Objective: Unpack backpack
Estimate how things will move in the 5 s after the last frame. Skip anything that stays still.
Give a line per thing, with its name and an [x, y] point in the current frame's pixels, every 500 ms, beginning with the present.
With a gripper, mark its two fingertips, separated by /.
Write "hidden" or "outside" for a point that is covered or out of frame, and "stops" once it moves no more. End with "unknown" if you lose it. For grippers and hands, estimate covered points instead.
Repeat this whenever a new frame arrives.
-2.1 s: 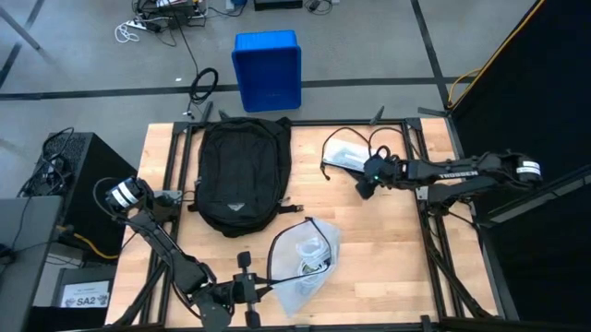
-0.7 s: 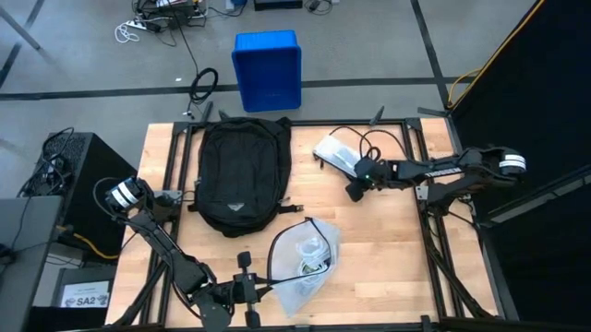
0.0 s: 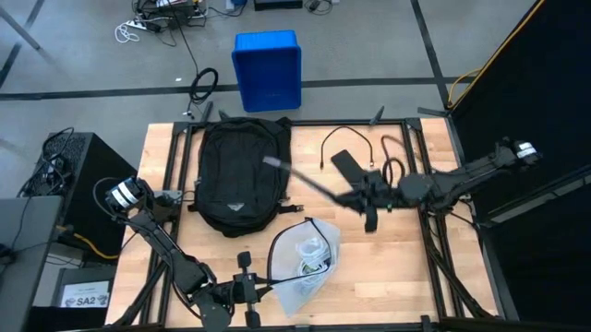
white plastic packet: [300, 176] [294, 247] [215, 270] [212, 273] stops
robot's left gripper: [280, 282]/[280, 282] [280, 282]/[280, 282] [280, 283]/[280, 283] [280, 283]/[280, 283] [281, 283]/[281, 283] [281, 283]/[281, 283] [282, 279]/[283, 281] [282, 276]/[283, 283] [278, 276]/[280, 291] [242, 294]/[239, 315] [218, 280]/[217, 298]
robot's right gripper: [334, 199]/[334, 199] [327, 239]/[327, 239] [320, 243]/[320, 243] [324, 256]/[322, 252] [307, 292]/[303, 281] [311, 275]/[307, 258] [313, 282]/[309, 268] [318, 283]/[313, 264] [322, 277]/[322, 276] stops

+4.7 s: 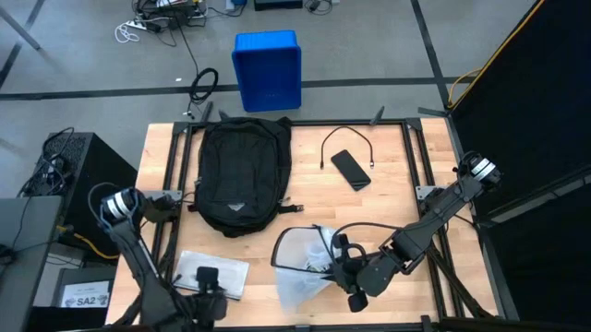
white plastic packet: [211, 274] [211, 274] [211, 274] [211, 274] [212, 273] [223, 270] [231, 267] [256, 268] [291, 272] [318, 277] [313, 281]
translucent mesh zipper pouch: [307, 265] [307, 264] [317, 273] [314, 274] stops
robot's left gripper: [225, 290]/[222, 309] [224, 279]/[222, 297] [235, 282]/[232, 300] [229, 282]/[226, 300] [223, 274]/[223, 290] [234, 282]/[233, 285] [237, 280]/[237, 280] [264, 278]/[264, 278] [303, 302]/[303, 302] [307, 294]/[307, 294] [301, 297]/[301, 297]
robot's right gripper: [321, 277]/[321, 277] [321, 277]/[321, 277] [331, 297]/[331, 297] [326, 302]/[326, 302] [322, 303]/[322, 303] stops

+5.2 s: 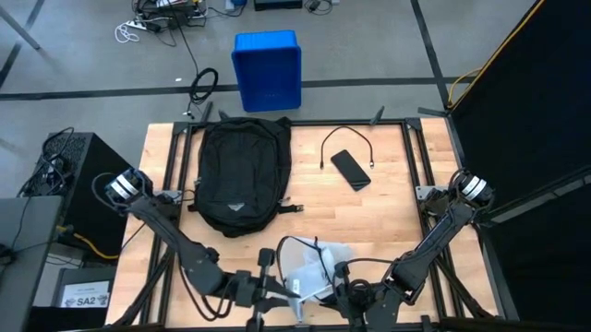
white plastic packet: [310, 283] [309, 285] [308, 277] [310, 277] [311, 277] [311, 277] [311, 277] [306, 275] [297, 272] [311, 255] [319, 245]
translucent mesh zipper pouch: [312, 272] [311, 274] [310, 276] [310, 276] [309, 276] [309, 276] [309, 276] [306, 271] [300, 264] [312, 255] [320, 249]
robot's left gripper: [300, 300]/[300, 300] [302, 302]/[302, 302] [305, 286]/[303, 298] [289, 280]/[284, 304] [286, 289]/[281, 310] [289, 274]/[286, 293] [283, 279]/[279, 294] [281, 281]/[281, 281] [281, 258]/[281, 258] [278, 237]/[278, 237] [281, 247]/[281, 247]
robot's right gripper: [320, 304]/[320, 304] [318, 304]/[318, 304] [318, 305]/[318, 305] [318, 305]/[318, 305] [318, 303]/[318, 303] [318, 303]/[318, 303] [318, 303]/[318, 303] [316, 293]/[316, 293] [313, 279]/[313, 279] [312, 261]/[312, 261] [314, 270]/[314, 270]

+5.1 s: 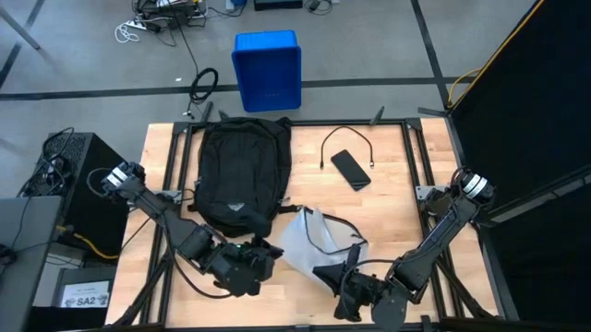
white plastic packet: [320, 243] [324, 237] [326, 239] [326, 240] [326, 240] [326, 240] [326, 240] [325, 238] [321, 228] stops
translucent mesh zipper pouch: [321, 248] [326, 245] [327, 246] [327, 247] [327, 247] [327, 247] [327, 247] [326, 245] [323, 235] stops
robot's left gripper: [284, 249]/[284, 249] [299, 248]/[298, 253] [296, 257]/[295, 261] [292, 262]/[291, 266] [271, 261]/[270, 265] [272, 259]/[271, 262] [273, 256]/[272, 260] [273, 257]/[272, 260] [273, 255]/[272, 258] [274, 232]/[274, 235] [279, 214]/[280, 221]
robot's right gripper: [314, 271]/[314, 271] [315, 271]/[315, 271] [335, 231]/[335, 231] [355, 199]/[356, 197] [352, 206]/[354, 204] [354, 219]/[358, 215] [357, 233]/[362, 228] [351, 233]/[351, 233] [336, 203]/[336, 203] [323, 204]/[323, 204] [325, 207]/[325, 207]

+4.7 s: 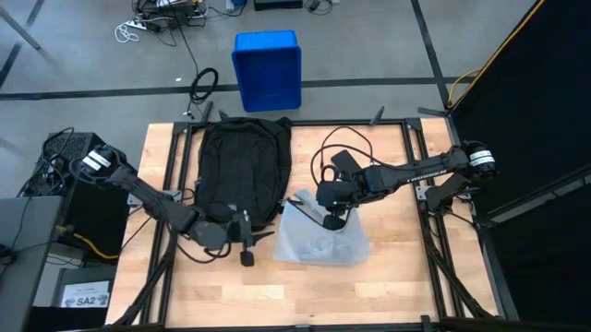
translucent mesh zipper pouch: [321, 232] [321, 233] [321, 233] [322, 234] [323, 235] [325, 236] [323, 237] [320, 238] [320, 242] [318, 243] [316, 244]
robot's left gripper: [275, 225]/[275, 230] [280, 205]/[281, 214] [283, 198]/[286, 211] [295, 205]/[296, 218] [302, 208]/[302, 214] [304, 210]/[304, 210] [311, 211]/[311, 211] [312, 231]/[312, 231] [303, 244]/[303, 244] stops
robot's right gripper: [325, 205]/[325, 205] [325, 209]/[325, 209] [326, 212]/[326, 212] [326, 212]/[326, 212] [325, 212]/[325, 212] [325, 213]/[325, 213] [320, 218]/[320, 218] [316, 222]/[316, 222] [321, 229]/[321, 229] [333, 234]/[333, 220] [350, 236]/[350, 221]

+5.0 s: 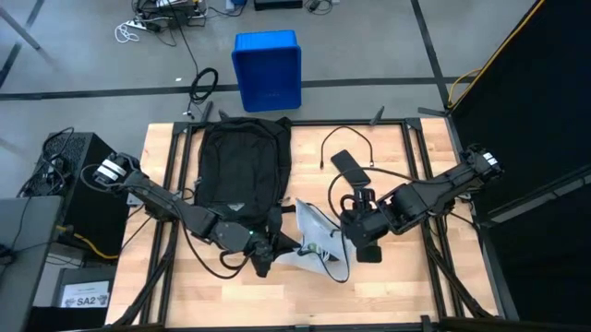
white plastic packet: [318, 231] [317, 232] [317, 232] [314, 230] [313, 228] [313, 229] [311, 230] [308, 231] stops
robot's right gripper: [350, 236]/[350, 221] [346, 236]/[344, 219] [343, 240]/[341, 227] [336, 220]/[336, 220] [337, 223]/[337, 223] [341, 236]/[338, 215] [340, 231]/[337, 210] [327, 248]/[320, 228] [341, 282]/[332, 261] [335, 278]/[327, 257] [334, 292]/[325, 273]

